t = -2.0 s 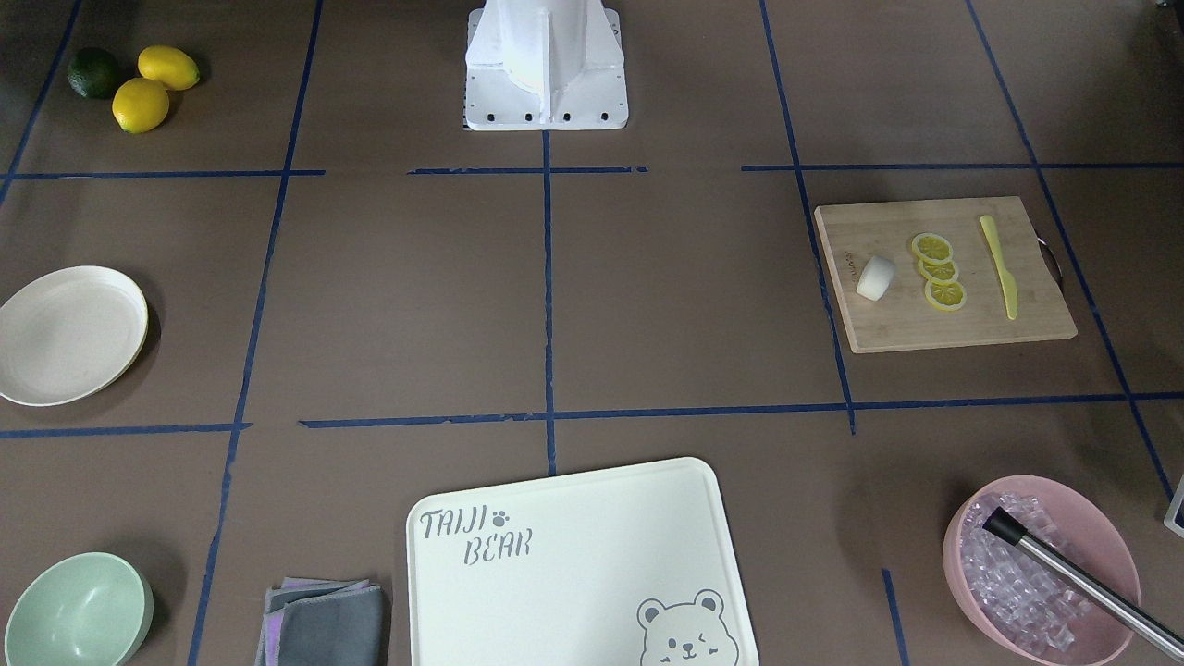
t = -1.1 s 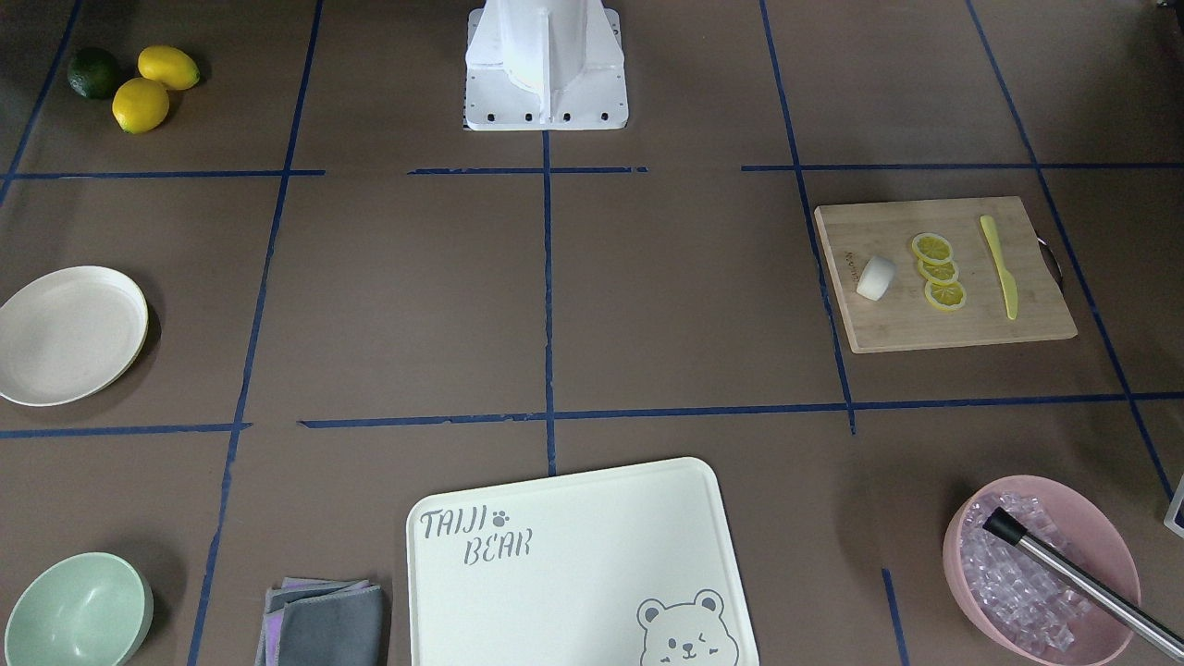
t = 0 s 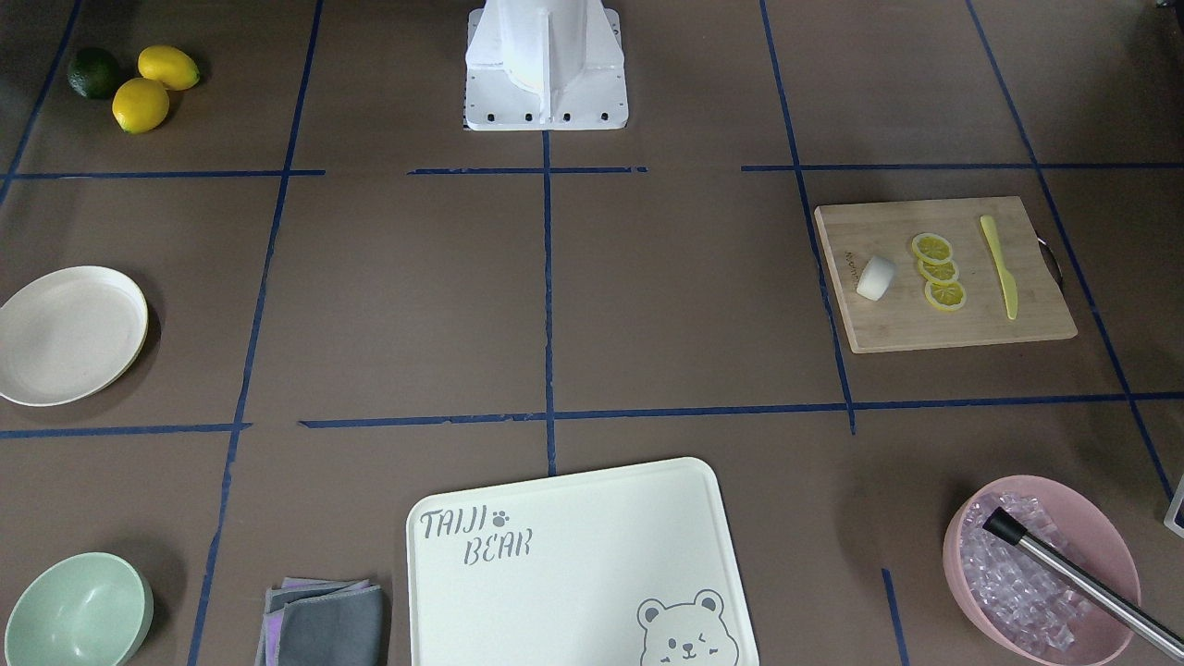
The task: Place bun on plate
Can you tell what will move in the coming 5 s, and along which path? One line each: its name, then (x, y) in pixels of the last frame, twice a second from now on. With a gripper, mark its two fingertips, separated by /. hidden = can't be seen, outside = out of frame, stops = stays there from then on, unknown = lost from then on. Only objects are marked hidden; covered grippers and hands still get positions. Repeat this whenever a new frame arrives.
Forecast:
round cream plate: (68, 335) (68, 335) (68, 335) (68, 335) (68, 335) (88, 336) (124, 337) (164, 338) (367, 324) (511, 313) (537, 309)
robot's right gripper: outside outside outside outside (27, 333)/outside (29, 341)/outside (27, 345)/(19, 346) (96, 339)/(93, 340) (314, 324)/(311, 324) (454, 307)/(451, 307) (471, 304)/(467, 305)

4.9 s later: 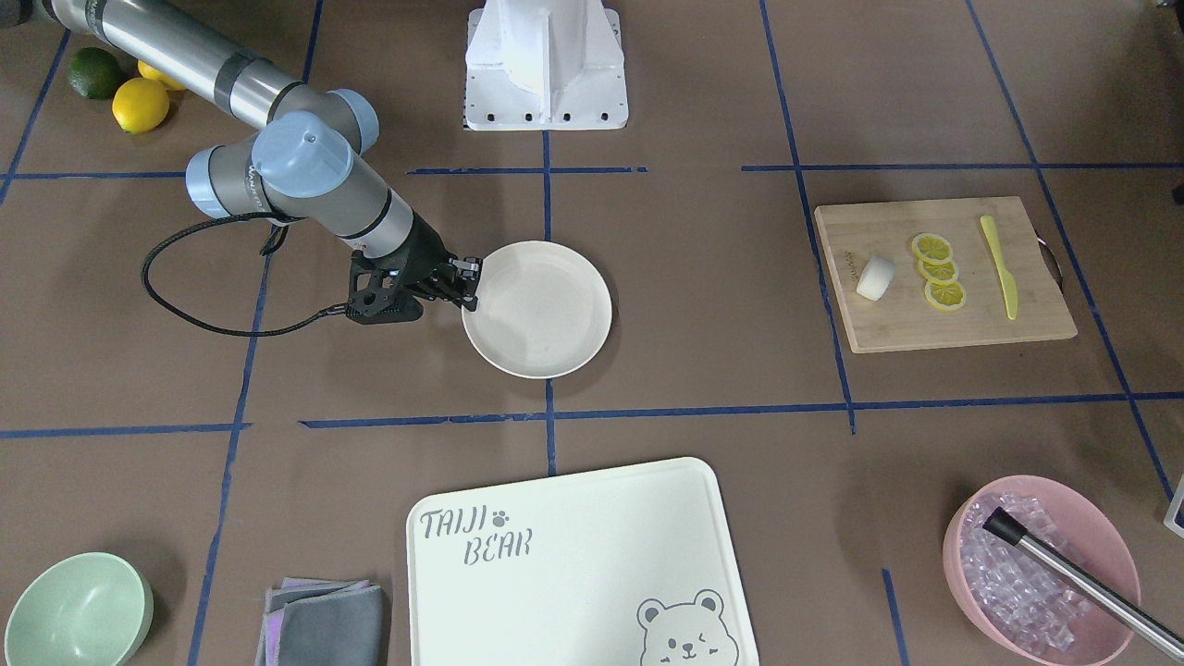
small white bun: (875, 278) (875, 278) (875, 278) (875, 278) (875, 278) (875, 278) (875, 278) (875, 278) (875, 278) (848, 276) (770, 272)
robot's left gripper: outside outside outside (1173, 242)/(1104, 216) (1011, 285)/(947, 256) (932, 284)/(872, 256) (920, 285)/(863, 258) (915, 286)/(863, 262) (911, 286)/(867, 265) (899, 283)/(873, 271) (868, 280)/(856, 274)
robot's right gripper: (470, 304)/(467, 304) (478, 303)/(463, 305) (399, 311)/(345, 313) (172, 336)/(121, 334) (131, 333)/(80, 332) stops

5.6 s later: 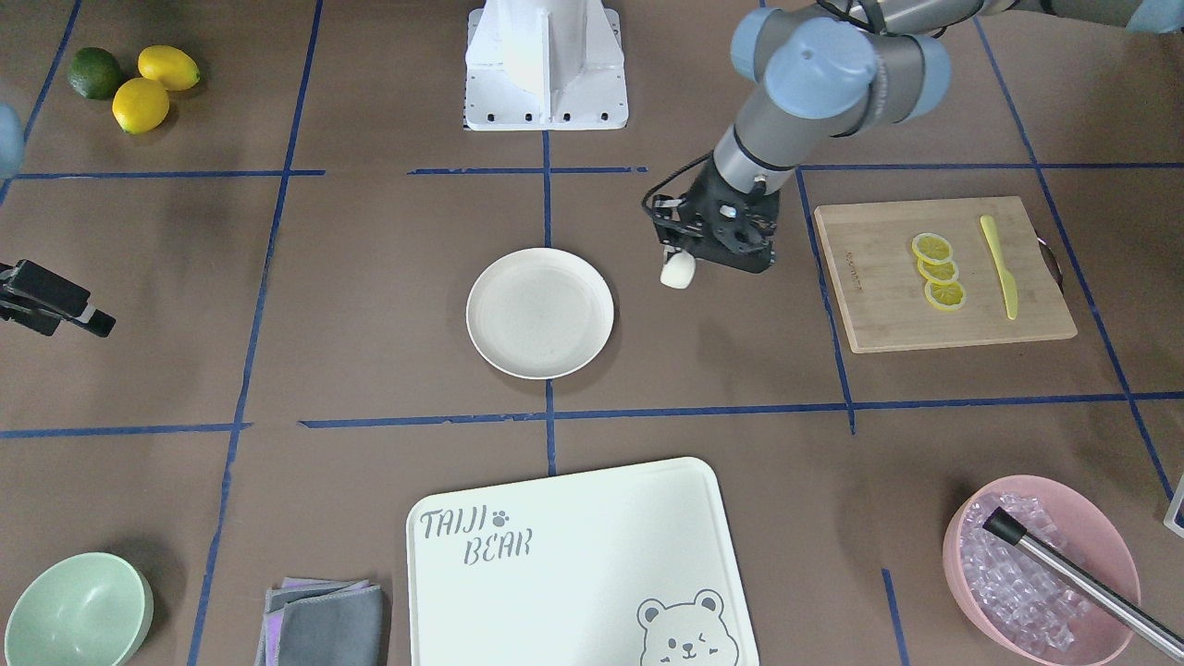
small white bun: (679, 266) (632, 280) (585, 294) (548, 305) stops
robot's left gripper: (700, 264)/(688, 260) (565, 277)/(552, 275) (559, 299)/(548, 298) (565, 302)/(548, 301) (580, 301)/(527, 298) (651, 280)/(580, 274) (897, 286)/(817, 270) outside/(1102, 255) outside outside outside
robot's right gripper: (110, 329)/(58, 329) (78, 329)/(25, 331) (77, 329)/(23, 331) (79, 329)/(25, 331) (80, 331)/(26, 333) (37, 336)/outside outside outside outside outside outside

